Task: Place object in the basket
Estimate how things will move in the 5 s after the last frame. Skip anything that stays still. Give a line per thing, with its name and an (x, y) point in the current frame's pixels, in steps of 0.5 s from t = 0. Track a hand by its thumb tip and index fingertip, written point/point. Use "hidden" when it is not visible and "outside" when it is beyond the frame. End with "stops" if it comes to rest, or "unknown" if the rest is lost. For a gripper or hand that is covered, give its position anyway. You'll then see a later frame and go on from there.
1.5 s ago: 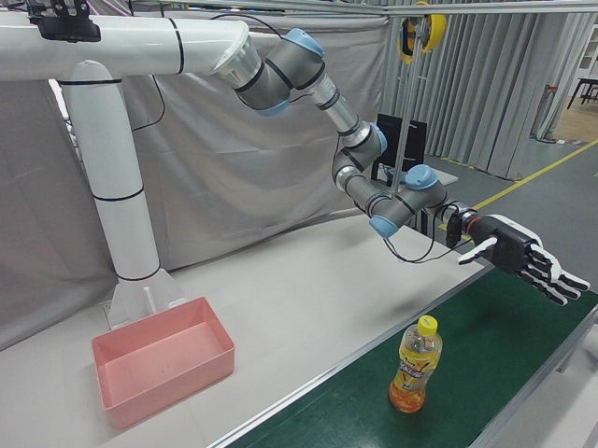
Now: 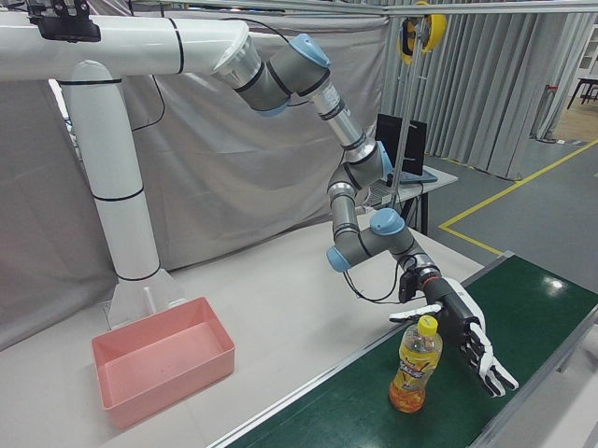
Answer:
yellow-capped iced tea bottle: (415, 365) (413, 365) (411, 365) (402, 353) (340, 332) (239, 312) (204, 311) (180, 314) (173, 314) stops
five-fingered robot hand: (391, 318)/(517, 386) (388, 333)/(479, 385) (384, 347)/(441, 384) (379, 346)/(404, 362) (321, 327)/(328, 334) (222, 303)/(220, 316) (190, 293)/(181, 318) (171, 287)/(154, 323) (165, 285)/(144, 333) (167, 285)/(142, 347) (169, 284)/(142, 352)

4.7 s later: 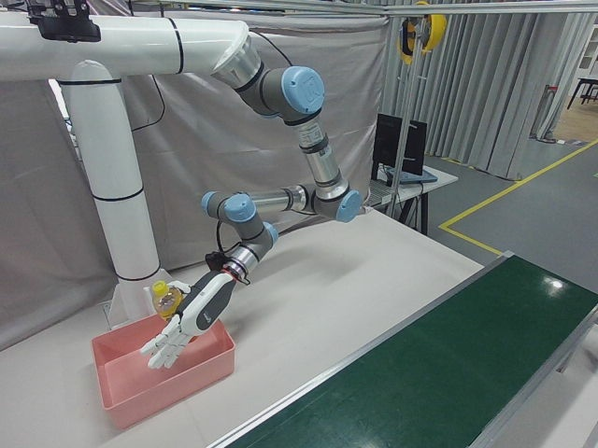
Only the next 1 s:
yellow-capped iced tea bottle: (176, 313) (176, 313) (159, 318)
five-fingered robot hand: (168, 285)/(141, 351) (169, 284)/(142, 352) (164, 273)/(145, 355)

